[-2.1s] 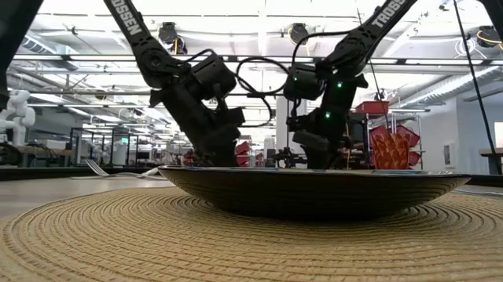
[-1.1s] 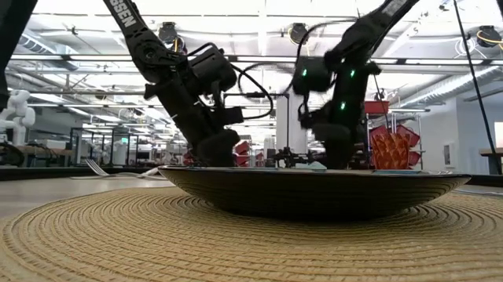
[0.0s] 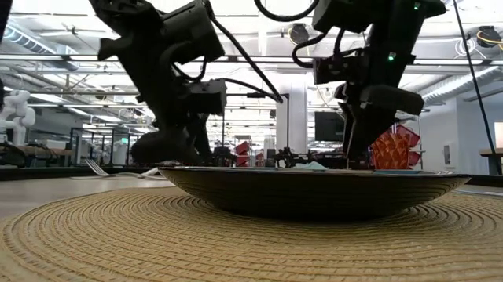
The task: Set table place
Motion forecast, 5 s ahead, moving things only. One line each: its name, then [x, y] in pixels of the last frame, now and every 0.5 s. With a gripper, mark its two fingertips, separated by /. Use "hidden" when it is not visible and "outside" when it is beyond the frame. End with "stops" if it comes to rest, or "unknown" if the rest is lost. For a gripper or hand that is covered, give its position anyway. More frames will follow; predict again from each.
light blue cloth napkin: [277, 173] [277, 173] [277, 173] [277, 173] [277, 173] [276, 171] [273, 162] [277, 157] [281, 153] [286, 156] [290, 164]
robot's left gripper: [208, 158]/[201, 171] [216, 158]/[211, 172] [218, 173]/[213, 188] [227, 172]/[223, 187] [228, 180]/[226, 188] [219, 186]/[219, 186] [232, 146]/[232, 146] [234, 139]/[234, 139] [244, 137]/[244, 137] [251, 143]/[251, 143] [260, 160]/[260, 160]
robot's right gripper: [351, 158]/[347, 153] [338, 159]/[335, 154] [336, 178]/[332, 171] [331, 179]/[328, 170] [328, 182]/[326, 175] [328, 182]/[328, 182] [315, 149]/[315, 149] [321, 139]/[321, 139] [328, 142]/[328, 142] [334, 148]/[334, 148] [336, 165]/[336, 165]

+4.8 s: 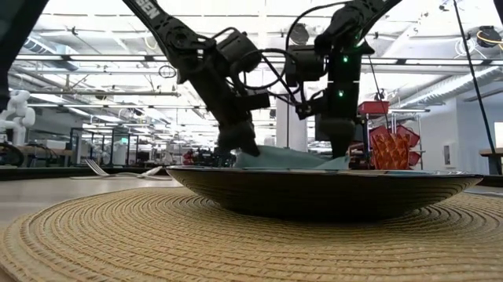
robot's left gripper: [256, 153]/[256, 153] [263, 160]/[263, 162] [258, 152]/[261, 162] [276, 147]/[275, 152] [267, 164]/[267, 168] [264, 187]/[265, 192] [268, 163]/[270, 166] [256, 158]/[256, 162] [250, 180]/[249, 182] [210, 189]/[206, 191] [173, 190]/[169, 192]
robot's right gripper: [339, 162]/[339, 162] [340, 171]/[340, 170] [344, 168]/[346, 164] [332, 141]/[334, 139] [340, 169]/[342, 167] [351, 181]/[355, 178] [335, 157]/[339, 157] [334, 167]/[339, 166] [336, 178]/[341, 176] [313, 164]/[316, 162] [302, 84]/[305, 84]

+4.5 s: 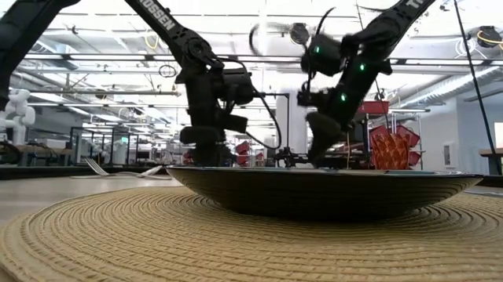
light blue cloth napkin: hidden hidden [196, 175] [166, 177] [121, 179] [101, 181] [97, 181] [89, 182] [79, 183] stops
robot's left gripper: [210, 189]/[206, 191] [173, 190]/[169, 192] [159, 188]/[160, 190] [107, 196]/[113, 192] [41, 195]/[58, 184] [32, 195]/[52, 176] [37, 190]/[56, 170] [21, 183]/[39, 157] outside outside [55, 169]/[47, 171]
robot's right gripper: [313, 164]/[316, 162] [302, 84]/[305, 84] [319, 41]/[322, 43] [321, 35]/[323, 36] [321, 59]/[321, 60] [266, 110]/[264, 113] [214, 150]/[213, 151] [182, 185]/[184, 185] [155, 178]/[157, 179] [152, 179]/[154, 181] [163, 170]/[163, 173]

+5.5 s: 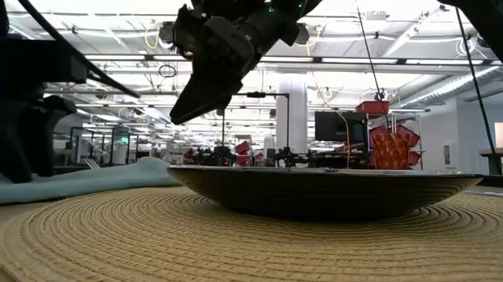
light blue cloth napkin: [80, 183] [80, 181] [80, 180] [79, 181] [79, 181] [79, 181] [80, 181] [80, 181] [73, 181] [66, 181] [64, 181]
robot's left gripper: [44, 179]/[21, 184] [9, 193]/outside outside outside outside [6, 201]/[7, 195] [25, 178]/[27, 172] [15, 157]/[14, 152] [25, 85]/[22, 84] [39, 46]/[36, 40] [41, 43]/[38, 36]
robot's right gripper: [175, 118]/[175, 123] [194, 131]/[193, 136] [210, 138]/[207, 143] [176, 135]/[176, 138] [160, 163]/[162, 165] [159, 154]/[161, 155] [187, 166]/[188, 168] [175, 168]/[176, 168] [172, 186]/[172, 186] [146, 189]/[146, 189] [128, 168]/[128, 168]

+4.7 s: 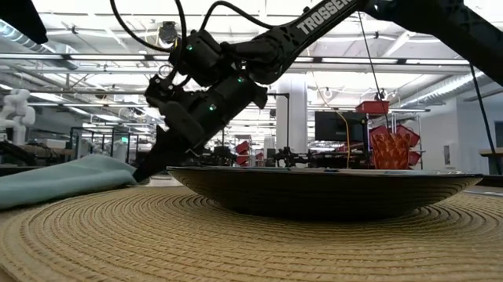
robot's left gripper: [39, 44]/[35, 37] [38, 42]/[34, 35] [37, 41]/[32, 34] [26, 48]/[26, 45] [14, 57]/[14, 56] [26, 61]/[26, 60] [45, 59]/[46, 59] [105, 92]/[105, 100] [131, 139]/[130, 142] [126, 164]/[121, 165] [126, 172]/[121, 173]
robot's right gripper: [138, 181]/[138, 181] [135, 161]/[135, 161] [150, 151]/[152, 153] [145, 110]/[148, 113] [162, 123]/[165, 127] [168, 132]/[170, 136] [173, 135]/[175, 140] [241, 141]/[240, 144] [315, 145]/[313, 149] [322, 136]/[319, 141] [317, 132]/[315, 137]

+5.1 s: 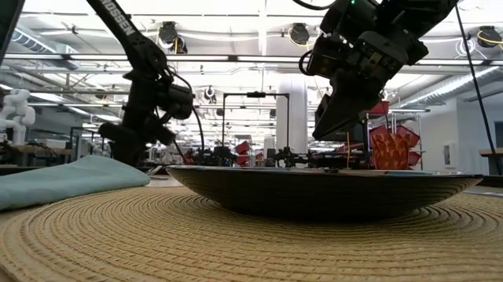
silver fork: [126, 172] [128, 169] [130, 166] [119, 172] [119, 172] [119, 172] [119, 172] [121, 172] [119, 165] [116, 157] [110, 144]
robot's left gripper: [124, 176]/[119, 178] [121, 180]/[121, 180] [128, 167]/[128, 168] [120, 149]/[120, 149] [126, 156]/[119, 157] [117, 167]/[108, 167] [115, 175]/[107, 176] [116, 184]/[113, 184] [116, 179]/[116, 179] [120, 163]/[120, 163] [107, 149]/[107, 149]
robot's right gripper: [318, 132]/[315, 137] [318, 132]/[314, 136] [318, 133]/[314, 137] [314, 129]/[310, 134] [313, 124]/[309, 129] [313, 124]/[310, 129] [309, 119]/[305, 124] [306, 118]/[303, 123] stops

